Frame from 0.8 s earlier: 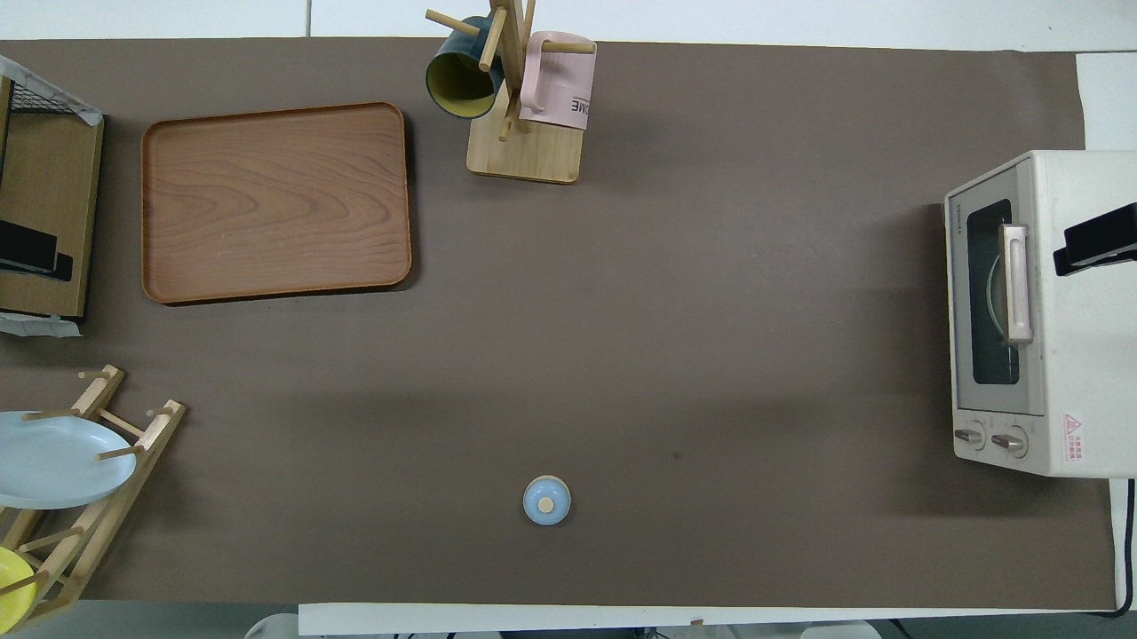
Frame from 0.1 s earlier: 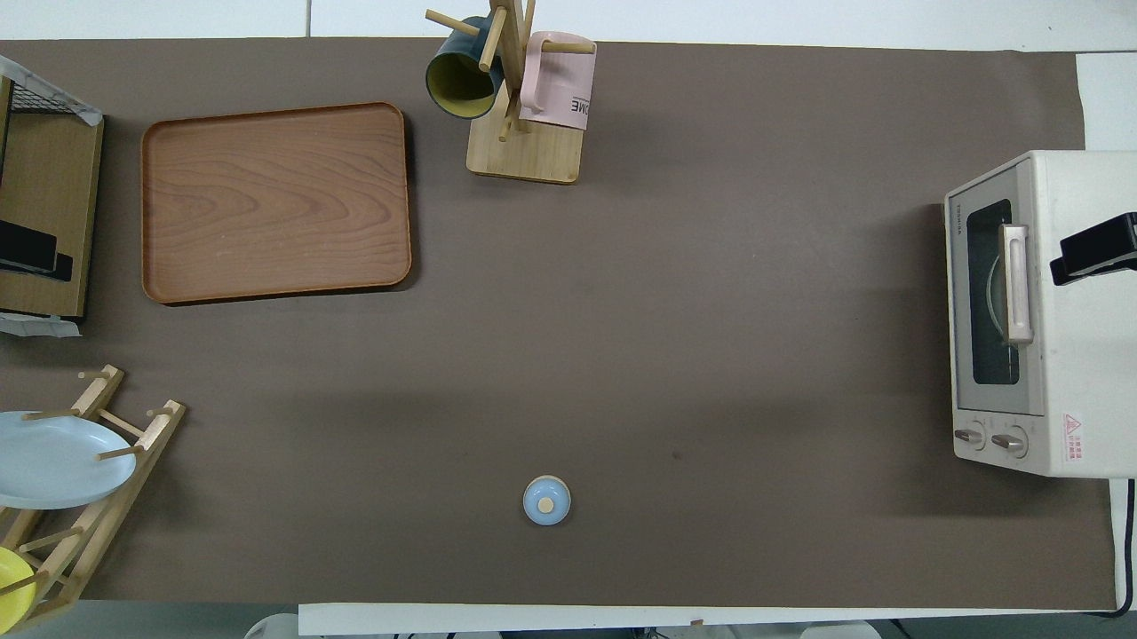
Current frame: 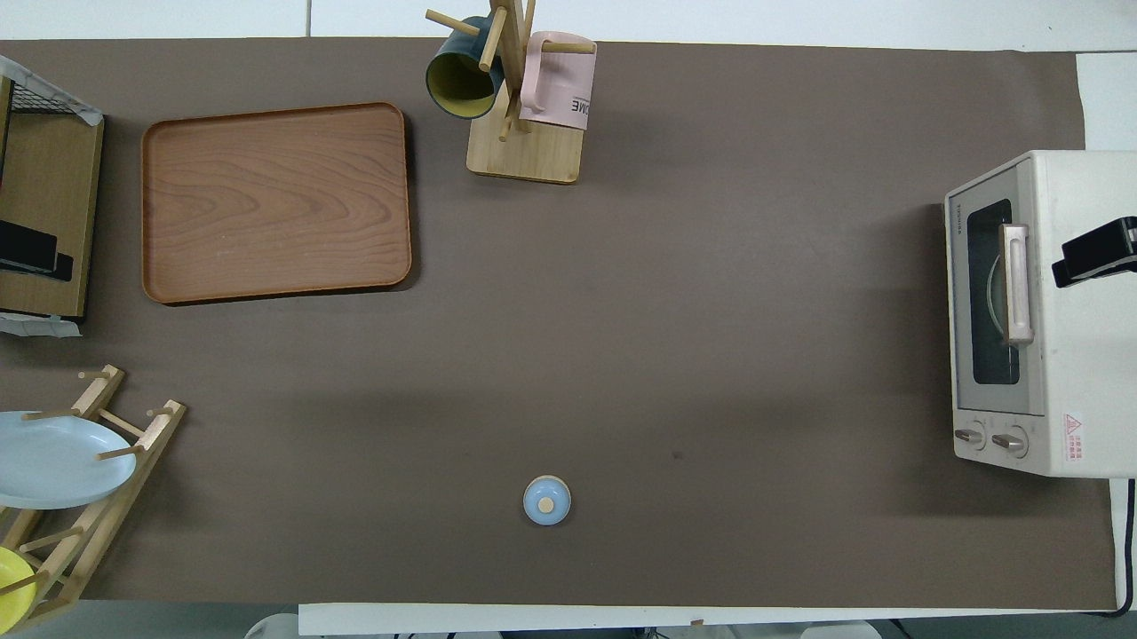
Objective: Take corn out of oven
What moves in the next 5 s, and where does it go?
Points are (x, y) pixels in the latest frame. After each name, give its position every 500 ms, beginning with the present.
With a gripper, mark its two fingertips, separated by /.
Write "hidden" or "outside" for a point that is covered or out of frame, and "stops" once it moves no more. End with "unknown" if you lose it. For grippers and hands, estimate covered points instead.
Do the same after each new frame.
oven door with glass window: (993, 289) (993, 289) (992, 289) (972, 290) (901, 301) stops
light green plate: (1048, 295) (1048, 295) (1048, 295) hidden (990, 296) (983, 296) (982, 296) hidden hidden hidden (620, 310)
yellow corn cob: hidden hidden hidden hidden (1002, 307) (997, 307) hidden hidden hidden hidden (638, 300)
robot's right gripper: outside/(1064, 273) (1046, 266)/(1038, 267) (1024, 274)/(1023, 274) (967, 272)/(966, 272) (835, 263)/(835, 263) (783, 247)/(777, 247) (919, 268)/(875, 261) (938, 280)/(899, 278) (925, 289)/(913, 290) (844, 270)/(841, 271) (546, 302)/(544, 302)

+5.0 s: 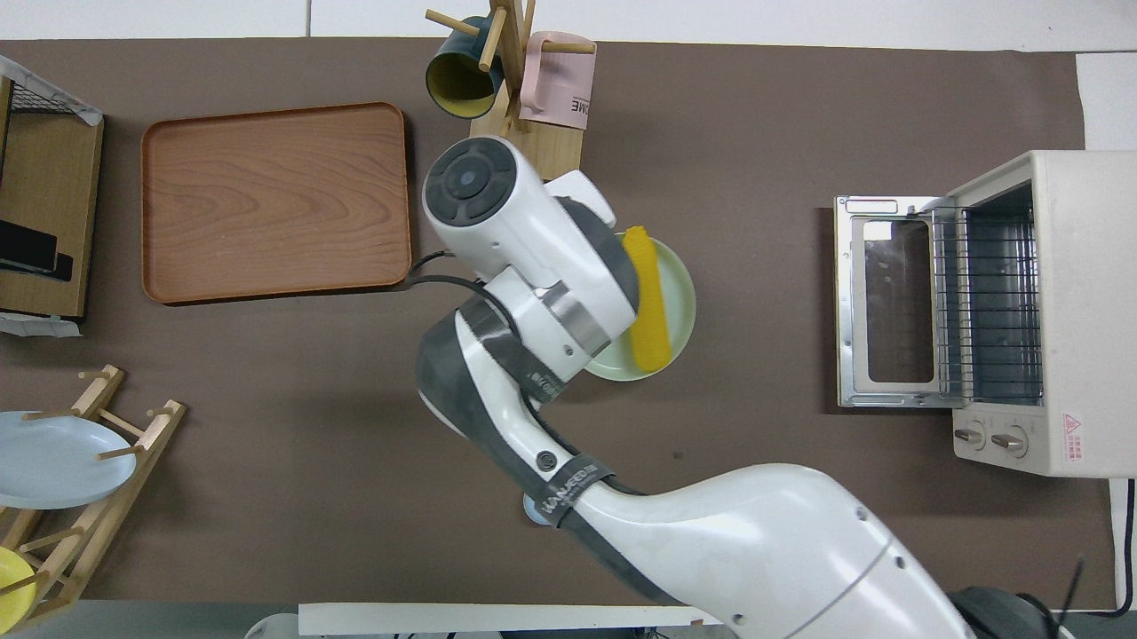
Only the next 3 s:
light green plate: (625, 309) (564, 319) (540, 323) stops
yellow corn cob: (645, 298) (571, 317) (542, 325) (542, 325) (542, 325) (426, 249) (293, 202)
robot's left gripper: (55, 268)/outside (66, 266)/outside (260, 286)/(176, 283) (559, 329)/(493, 328) (563, 318)/(516, 317) (450, 237)/(411, 242) (289, 189)/(249, 194)
robot's right gripper: (562, 297)/(560, 297) (484, 301)/(476, 298) (628, 215)/(587, 207) (810, 260)/(796, 260) (810, 281)/(809, 281) (832, 283)/(832, 284) (910, 266)/(910, 266)

